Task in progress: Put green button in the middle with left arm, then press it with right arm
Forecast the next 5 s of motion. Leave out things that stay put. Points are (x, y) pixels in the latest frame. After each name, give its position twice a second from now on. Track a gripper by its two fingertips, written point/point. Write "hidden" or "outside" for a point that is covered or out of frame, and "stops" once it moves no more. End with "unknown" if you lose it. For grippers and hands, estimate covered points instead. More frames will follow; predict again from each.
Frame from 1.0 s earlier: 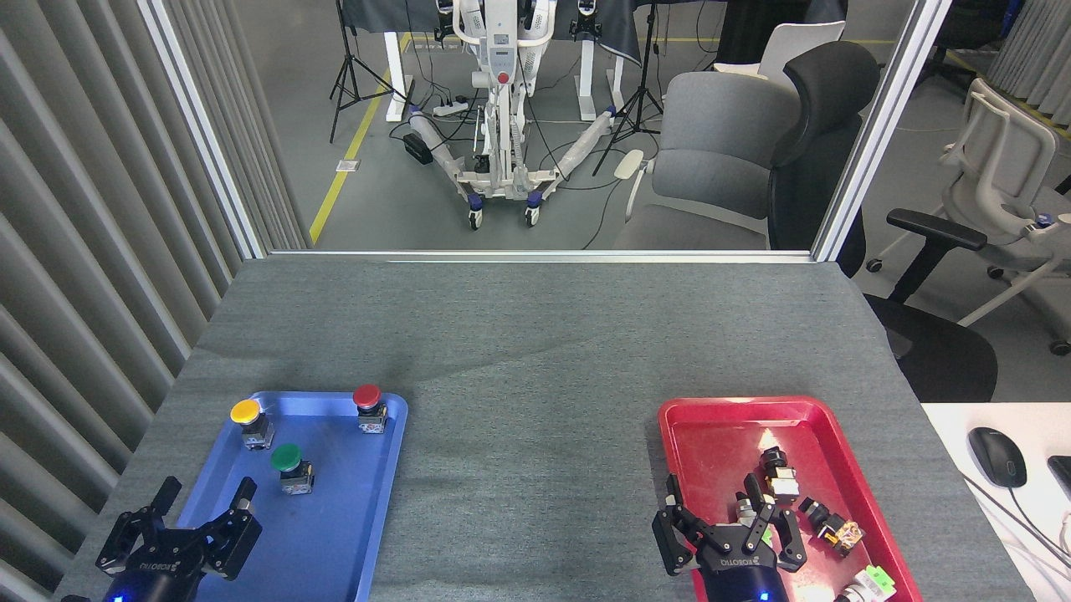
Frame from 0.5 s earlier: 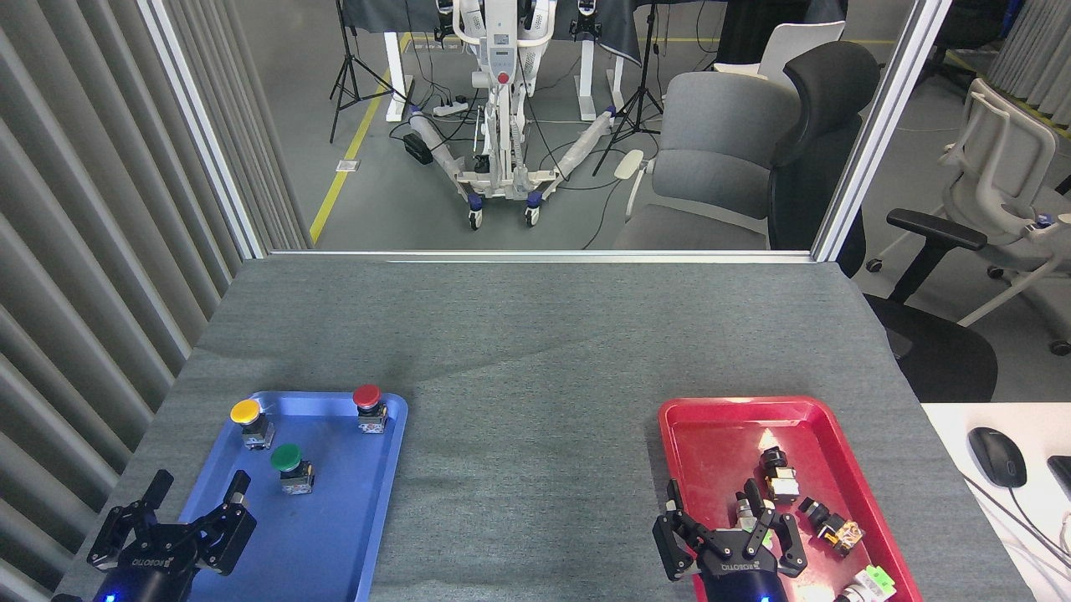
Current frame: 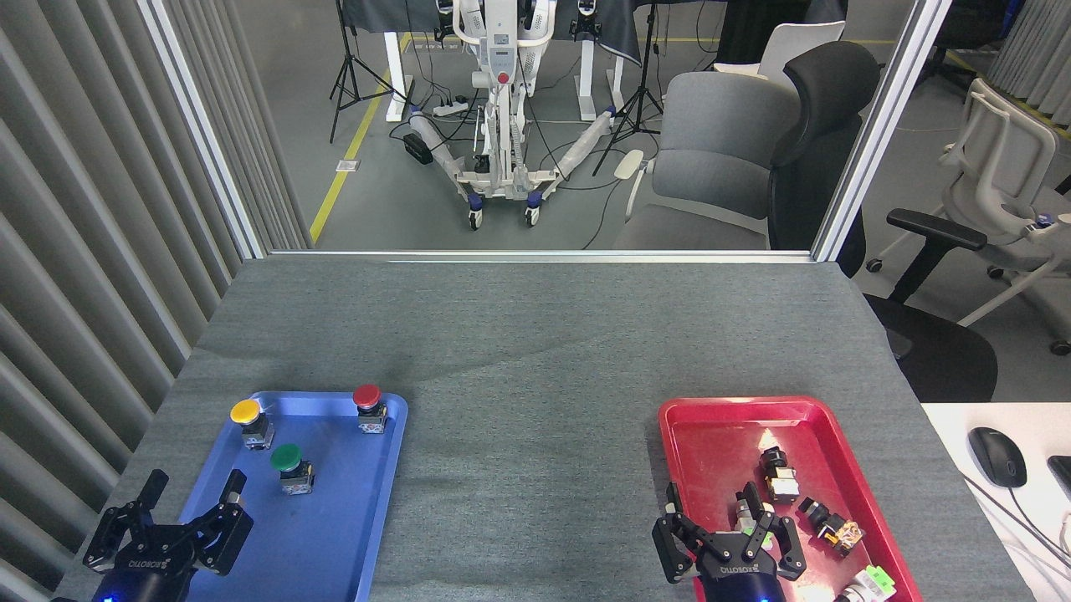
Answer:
green push button: (293, 470) (293, 470) (293, 470) (293, 470) (293, 470) (293, 470) (286, 469) (348, 449) (462, 440) (527, 479) (554, 496)
robot's left gripper: (161, 467)/(233, 465) (161, 475)/(233, 473) (161, 477)/(233, 475) (173, 477)/(242, 474) (232, 489)/(293, 487) (264, 471)/(323, 471) (280, 461)/(300, 460) (328, 435)/(328, 435) (517, 448)/(517, 448) (548, 472)/(563, 482) (528, 470)/(582, 503)

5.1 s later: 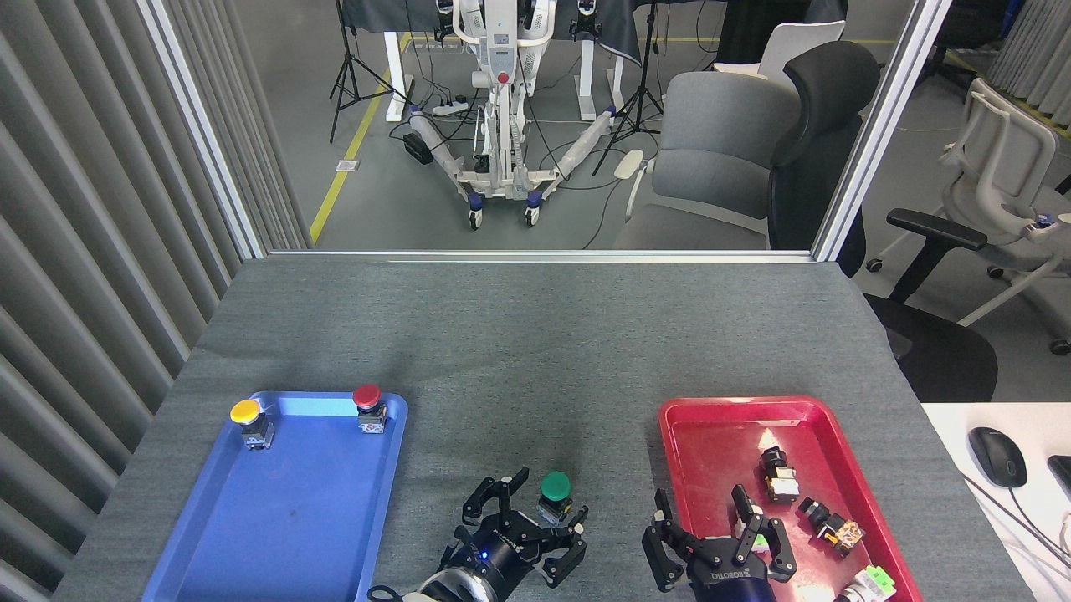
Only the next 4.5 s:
robot's left gripper: (528, 465)/(582, 499) (312, 481)/(378, 494) (226, 498)/(297, 500) (201, 492)/(275, 492) (175, 494)/(248, 487) (174, 496)/(246, 489) (172, 500)/(245, 492) stops
robot's right gripper: (733, 488)/(663, 493) (664, 461)/(634, 466) (582, 451)/(580, 452) (557, 464)/(554, 464) (557, 481)/(555, 482) (564, 484)/(558, 486) (644, 444)/(576, 454) (780, 485)/(708, 481) (793, 493)/(720, 486) unknown

